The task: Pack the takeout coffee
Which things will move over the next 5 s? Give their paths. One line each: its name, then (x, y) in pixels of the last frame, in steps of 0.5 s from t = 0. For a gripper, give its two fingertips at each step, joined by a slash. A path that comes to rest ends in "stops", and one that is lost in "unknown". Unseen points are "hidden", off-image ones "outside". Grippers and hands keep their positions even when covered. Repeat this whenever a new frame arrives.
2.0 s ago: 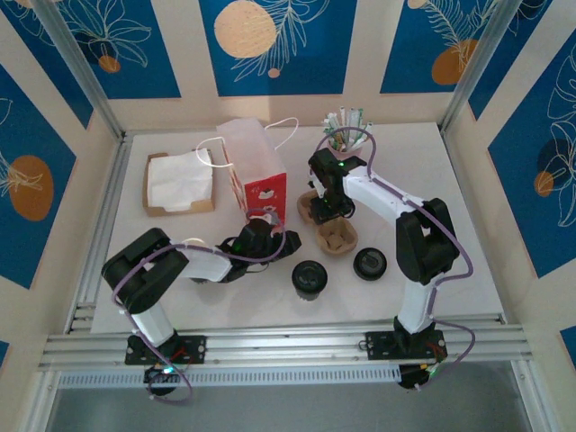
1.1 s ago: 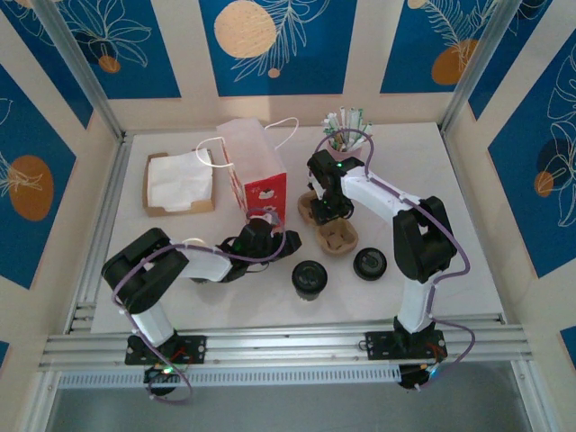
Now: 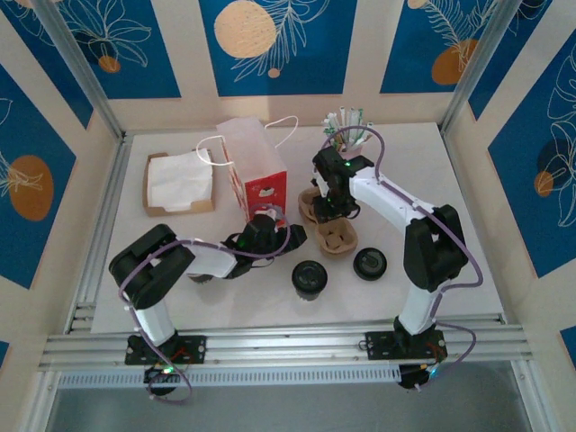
red paper bag: (256, 175) (256, 175) (256, 175) (256, 175) (256, 175) (267, 188) (278, 216) stops
brown pulp cup carrier: (328, 220) (335, 212) (344, 202) (349, 196) (349, 193) (337, 185) (323, 186) (307, 181) (290, 176) (287, 181) (284, 185)
robot's left gripper: (296, 237)/(306, 232) (291, 232)/(309, 226) (254, 206)/(287, 203) (221, 174)/(245, 166) (236, 175)/(240, 174) (251, 189)/(251, 189) (250, 220)/(250, 220) (245, 230)/(257, 225) (208, 212)/(236, 203) (201, 198)/(227, 189) (203, 191)/(228, 182)
robot's right gripper: (323, 219)/(333, 216) (330, 208)/(340, 205) (343, 197)/(354, 196) (344, 196)/(355, 195) (344, 192)/(356, 191) (335, 184)/(345, 184) (325, 188)/(333, 188) (306, 182)/(313, 183) (285, 174)/(295, 175) (272, 174)/(283, 176) (273, 182)/(284, 185)

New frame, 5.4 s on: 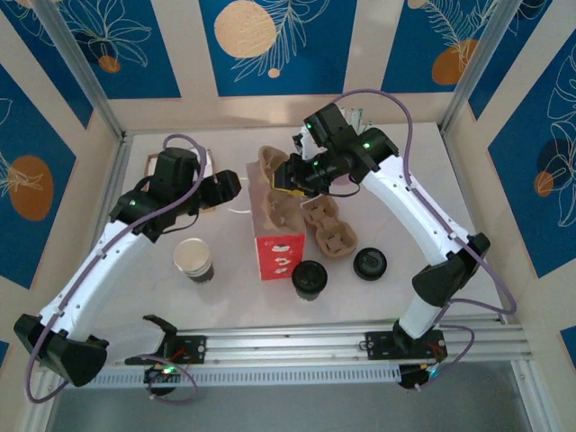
robot's right gripper: (276, 187)/(287, 191) (273, 190)/(284, 193) (272, 186)/(283, 189) (274, 189)/(285, 192) (272, 195)/(283, 197) (277, 201)/(288, 203) (278, 201)/(288, 203) (277, 195)/(287, 197) (277, 194)/(287, 196) (279, 197)/(290, 198) (276, 203)/(288, 202)

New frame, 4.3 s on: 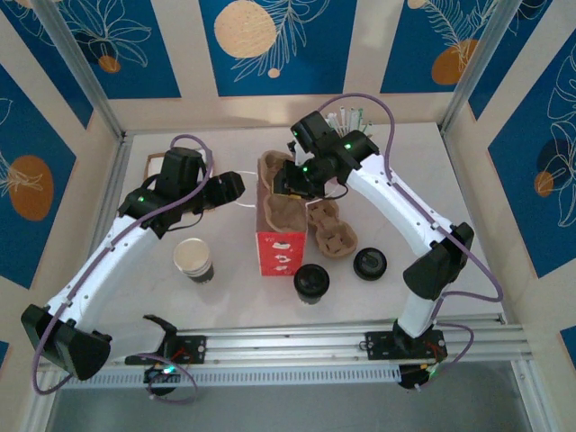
brown pulp cup carrier: (284, 192) (283, 198) (283, 201) (280, 207) (278, 212) (278, 216) (278, 221) (278, 224) (277, 227) stops
robot's left gripper: (218, 192)/(239, 184) (218, 192)/(239, 184) (216, 193)/(237, 185) (215, 194)/(236, 186) (212, 198)/(232, 190) (209, 201)/(230, 193) (209, 202)/(230, 193) (206, 208)/(227, 199) stops
robot's right gripper: (277, 192)/(288, 194) (276, 199)/(288, 200) (277, 205)/(289, 204) (273, 211)/(285, 208) (272, 217)/(284, 214) (271, 222)/(283, 218) (272, 228)/(283, 224) (272, 232)/(283, 228) (272, 234)/(283, 231) (272, 236)/(283, 232) (273, 240)/(285, 236)

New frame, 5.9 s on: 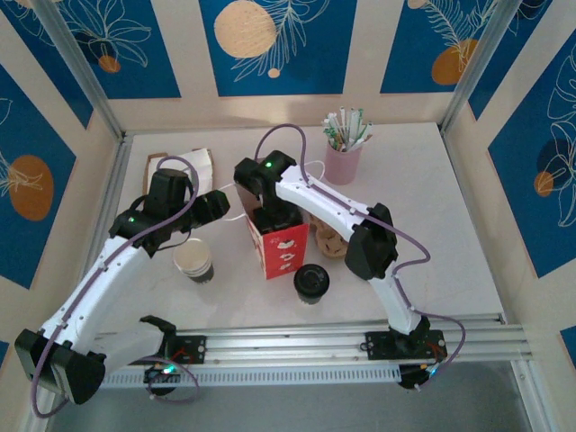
robot's left gripper: (204, 211)/(224, 202) (204, 211)/(224, 202) (204, 210)/(225, 201) (204, 210)/(225, 201) (205, 210)/(226, 201) (204, 210)/(226, 200) (201, 203)/(229, 189) (192, 190)/(220, 178) (171, 187)/(200, 178) (160, 197)/(189, 190) (162, 227)/(192, 218)
robot's right gripper: (269, 238)/(289, 231) (266, 237)/(290, 228) (264, 234)/(291, 224) (260, 230)/(289, 220) (256, 224)/(286, 214) (253, 217)/(283, 207) (255, 205)/(285, 195) (262, 199)/(292, 188) (295, 193)/(324, 182) (333, 192)/(365, 185) (355, 205)/(389, 209)

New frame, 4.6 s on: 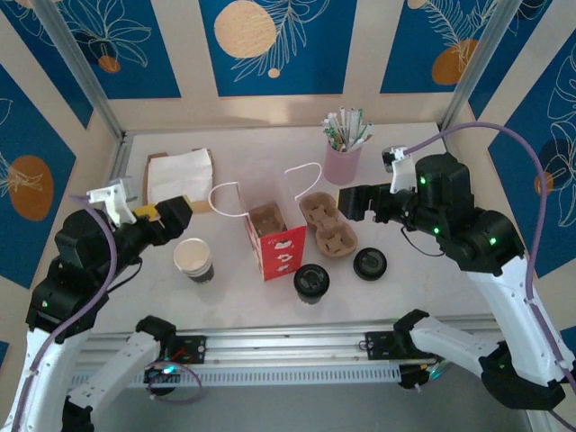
coffee cup with black lid: (311, 283) (311, 283) (311, 283) (311, 283) (311, 283) (311, 283) (318, 283) (336, 282) (344, 284) stops
robot's left gripper: (157, 204)/(187, 196) (165, 231)/(193, 223) (183, 248)/(205, 243) (190, 252)/(211, 247) (192, 251)/(214, 245) (193, 251)/(214, 245) (194, 250)/(216, 244) (196, 248)/(217, 242) stops
robot's right gripper: (340, 193)/(373, 188) (353, 208)/(386, 214) (335, 253)/(361, 251) (315, 287)/(342, 273) (302, 286)/(330, 270) (297, 285)/(325, 269) (303, 285)/(327, 271) (323, 281)/(348, 271) (333, 282)/(362, 275) stops

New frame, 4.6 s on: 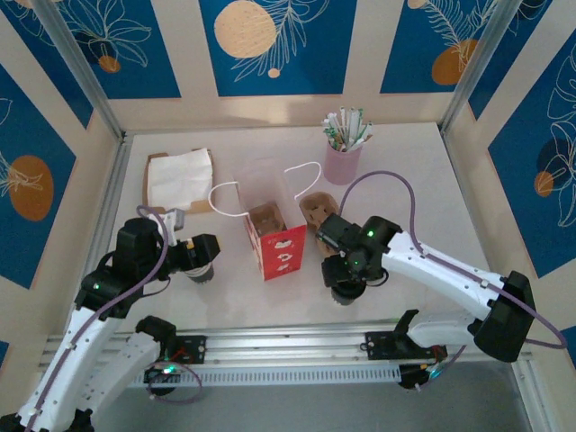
red paper bag: (272, 218) (272, 218) (272, 218) (272, 218) (272, 218) (272, 218) (272, 218) (273, 219) (276, 227) (280, 237) (280, 238)
brown pulp cup carrier: (273, 233) (273, 233) (273, 233) (273, 233) (273, 233) (273, 233) (273, 233) (273, 235) (277, 241) (281, 250) (281, 250)
coffee cup with black lid: (347, 284) (347, 284) (347, 284) (352, 269) (343, 238) (324, 204) (295, 198) (275, 199) (278, 220) (286, 238) (286, 242)
robot's left gripper: (199, 247)/(219, 241) (199, 247)/(219, 241) (200, 245)/(220, 240) (200, 242)/(220, 236) (191, 218)/(213, 214) (188, 160)/(214, 156) (210, 151)/(222, 144) (238, 175)/(249, 169) (243, 192)/(254, 187) (241, 200)/(252, 196) (240, 199)/(251, 195)
robot's right gripper: (334, 278)/(364, 273) (333, 281)/(362, 275) (334, 281)/(361, 276) (340, 274)/(365, 269) (356, 234)/(383, 231) (320, 200)/(346, 192) (276, 187)/(302, 178) (264, 196)/(289, 185) (266, 221)/(289, 208) (278, 239)/(300, 226) (278, 245)/(299, 232)

